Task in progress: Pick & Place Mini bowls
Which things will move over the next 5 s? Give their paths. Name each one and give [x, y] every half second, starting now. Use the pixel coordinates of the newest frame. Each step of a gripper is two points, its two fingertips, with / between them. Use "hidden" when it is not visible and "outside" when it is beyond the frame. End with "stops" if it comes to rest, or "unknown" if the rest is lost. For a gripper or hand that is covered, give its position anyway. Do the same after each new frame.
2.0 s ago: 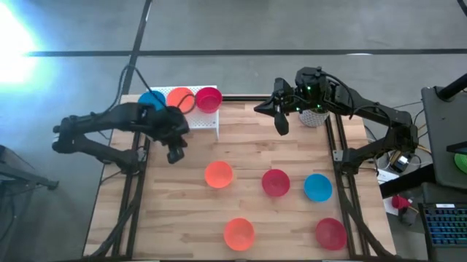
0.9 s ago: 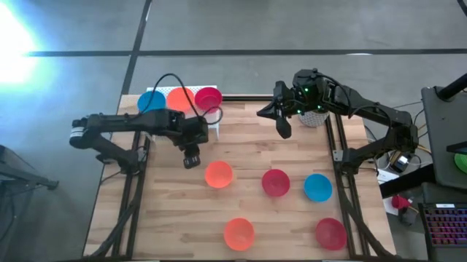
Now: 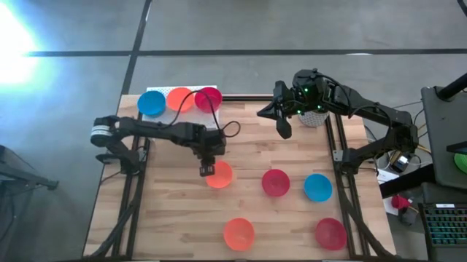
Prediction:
orange mini bowl: [219, 174] [219, 174] [216, 175] [211, 165] [206, 153] [201, 140] [193, 111] [177, 87] [178, 93] [180, 95] [180, 96]
robot's left gripper: [214, 159]/[214, 163] [214, 162]/[215, 165] [212, 164]/[212, 167] [214, 169]/[214, 169] [207, 154]/[207, 154] [197, 127]/[197, 127] [185, 100]/[185, 100] [166, 80]/[166, 80] [168, 86]/[168, 86] stops

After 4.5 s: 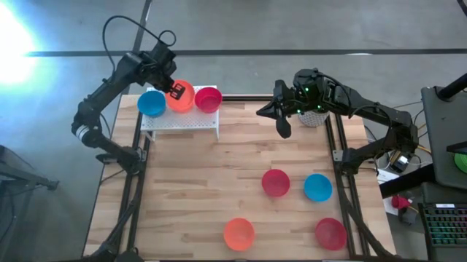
robot's left gripper: [170, 87]/[170, 87] [170, 87]/[170, 87] [170, 89]/[170, 90] [172, 90]/[172, 91] [170, 89]/[173, 91] [170, 85]/[173, 87] [172, 91]/[172, 91] [170, 87]/[170, 87] [176, 104]/[176, 104] [178, 106]/[178, 106] [172, 106]/[172, 106]

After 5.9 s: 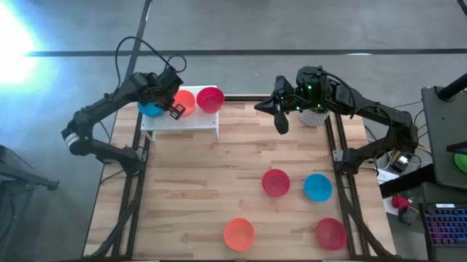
robot's left gripper: [169, 102]/[169, 102] [168, 94]/[168, 94] [160, 97]/[160, 97] [158, 97]/[158, 97] [158, 97]/[158, 97] [158, 97]/[158, 97] [158, 98]/[158, 98] [161, 103]/[161, 103] [160, 103]/[160, 103] [163, 106]/[163, 106] [163, 106]/[163, 106]
robot's right gripper: [255, 108]/[255, 108] [248, 107]/[248, 107] [241, 105]/[241, 105] [233, 102]/[233, 102] [224, 100]/[224, 100] [227, 94]/[227, 94] [245, 98]/[245, 98] [268, 135]/[268, 135] [271, 149]/[271, 149] [274, 156]/[273, 152] [278, 166]/[277, 162]

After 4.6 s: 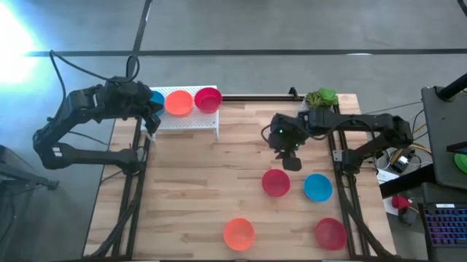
crimson mini bowl: [276, 183] [276, 183] [276, 183] [276, 180] [269, 174] [253, 162] [244, 152] [238, 146] [243, 148] [244, 154] [244, 161]
robot's right gripper: [276, 159]/[275, 154] [279, 168]/[278, 163] [277, 170]/[276, 166] [275, 172]/[275, 168] [275, 170]/[275, 170] [255, 152]/[255, 152] [243, 151]/[243, 151] [242, 133]/[242, 133] [247, 141]/[247, 141] [249, 147]/[249, 147] [246, 152]/[246, 152]

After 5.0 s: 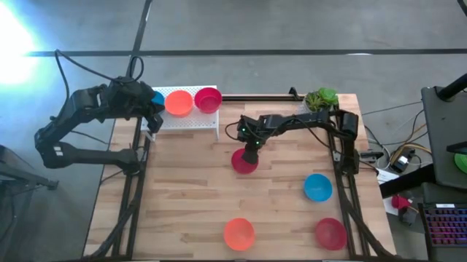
robot's left gripper: [164, 107]/[164, 107] [165, 108]/[165, 108] [167, 112]/[167, 112] [181, 126]/[181, 126] [193, 136]/[193, 137] [214, 137]/[214, 142] [227, 145]/[227, 149] [235, 149]/[236, 152] [238, 150]/[239, 154] [237, 153]/[238, 155] [241, 149]/[241, 149]
robot's right gripper: [246, 152]/[246, 152] [244, 157]/[245, 153] [243, 148]/[245, 142] [252, 142]/[252, 137] [265, 142]/[265, 137] [271, 146]/[271, 141] [276, 146]/[276, 141] [282, 146]/[281, 141] stops

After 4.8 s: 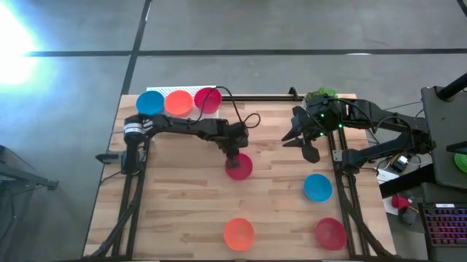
crimson mini bowl: [239, 167] [240, 143] [223, 104] [206, 82] [198, 76] [204, 84] [207, 94] stops
robot's left gripper: [239, 155]/[239, 155] [237, 130]/[237, 130] [214, 93]/[214, 93] [196, 75]/[196, 75] [190, 71]/[190, 71] [195, 79]/[195, 79] [198, 88]/[198, 88] [199, 88]/[199, 89] [199, 89]/[199, 89] [198, 88]/[200, 89] [201, 82]/[203, 83]
robot's right gripper: [283, 146]/[282, 142] [283, 146]/[282, 142] [282, 144]/[281, 141] [280, 141]/[280, 140] [276, 132]/[276, 132] [273, 129]/[273, 129] [272, 124]/[272, 124] stops

